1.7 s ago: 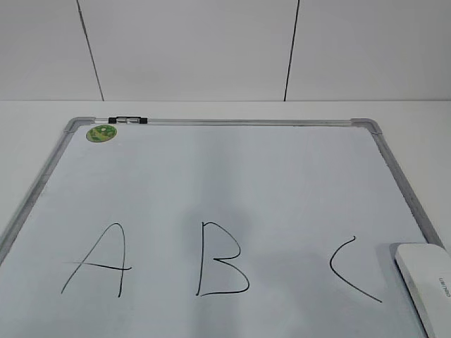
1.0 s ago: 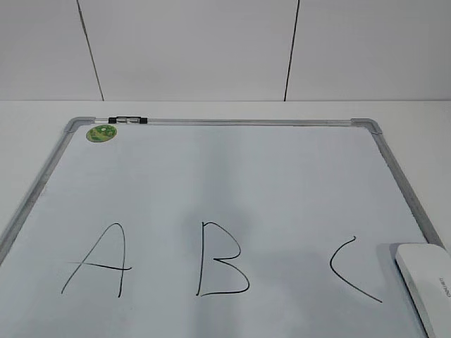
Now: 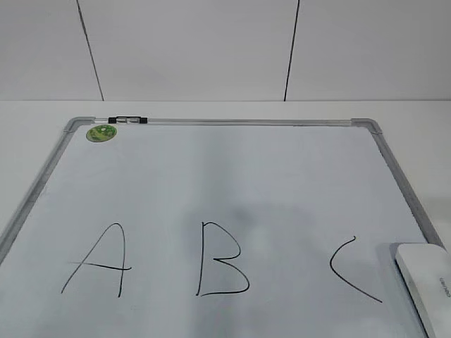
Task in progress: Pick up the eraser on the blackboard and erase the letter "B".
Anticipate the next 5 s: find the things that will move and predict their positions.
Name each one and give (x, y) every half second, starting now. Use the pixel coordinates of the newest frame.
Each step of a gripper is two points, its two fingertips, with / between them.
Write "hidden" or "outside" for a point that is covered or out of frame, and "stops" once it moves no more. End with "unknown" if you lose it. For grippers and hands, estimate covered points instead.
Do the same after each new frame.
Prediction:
robot's left gripper: outside outside outside outside/(17, 148) (28, 162)/(44, 162) (33, 183)/(48, 184) (33, 184)/(48, 185) (36, 186)/(44, 186) (40, 186)/(42, 186) stops
robot's right gripper: outside outside outside outside outside outside outside outside outside outside (428, 286)/outside

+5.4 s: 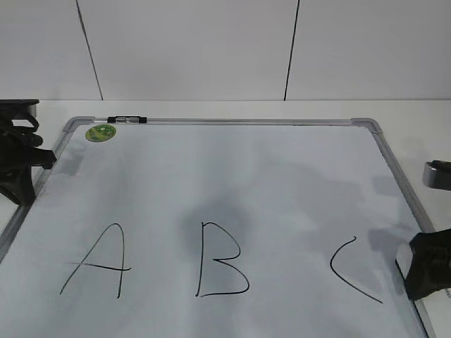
white eraser: (436, 292) (436, 292) (438, 293) (439, 273) (393, 234) (297, 235) (280, 234) (213, 283) (228, 264) (264, 228) (227, 232)
robot's right gripper: (412, 297)/outside (411, 305)/outside (416, 305)/outside (416, 283)/outside (365, 233)/(407, 231) (271, 235)/(307, 225) (255, 239)/(289, 229) (186, 290)/(223, 269) (175, 297)/(214, 277) (251, 224)/(286, 218) (214, 228)/(247, 214)

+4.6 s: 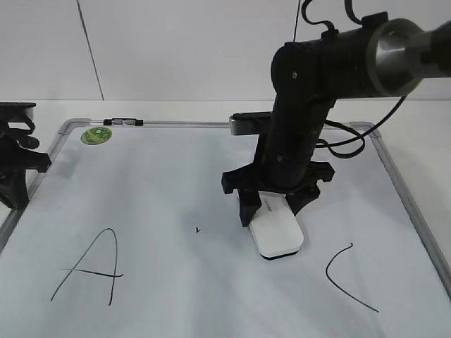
white eraser: (271, 220) (216, 235) (218, 223) (265, 190) (293, 155) (323, 150) (354, 170) (386, 191) (393, 200) (392, 204) (390, 206)
robot's right gripper: (249, 222)/(284, 216) (201, 233)/(234, 218) (167, 247)/(202, 227) (244, 192)/(275, 184) (256, 183)/(287, 177) (311, 135)/(346, 135) (375, 189)/(412, 191) (372, 198)/(407, 198) (366, 206)/(401, 207) (366, 206)/(401, 206) (365, 206)/(406, 207)

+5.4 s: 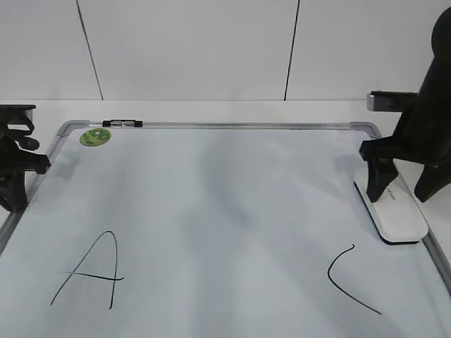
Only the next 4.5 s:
robot's left gripper: (33, 193)/(36, 193) (33, 194)/(36, 194) (24, 180)/(47, 181) (15, 136)/(37, 137) outside outside outside stops
robot's right gripper: (372, 201)/(415, 202) (364, 156)/(404, 159) (376, 120)/(416, 125) (420, 77)/outside outside outside outside stops

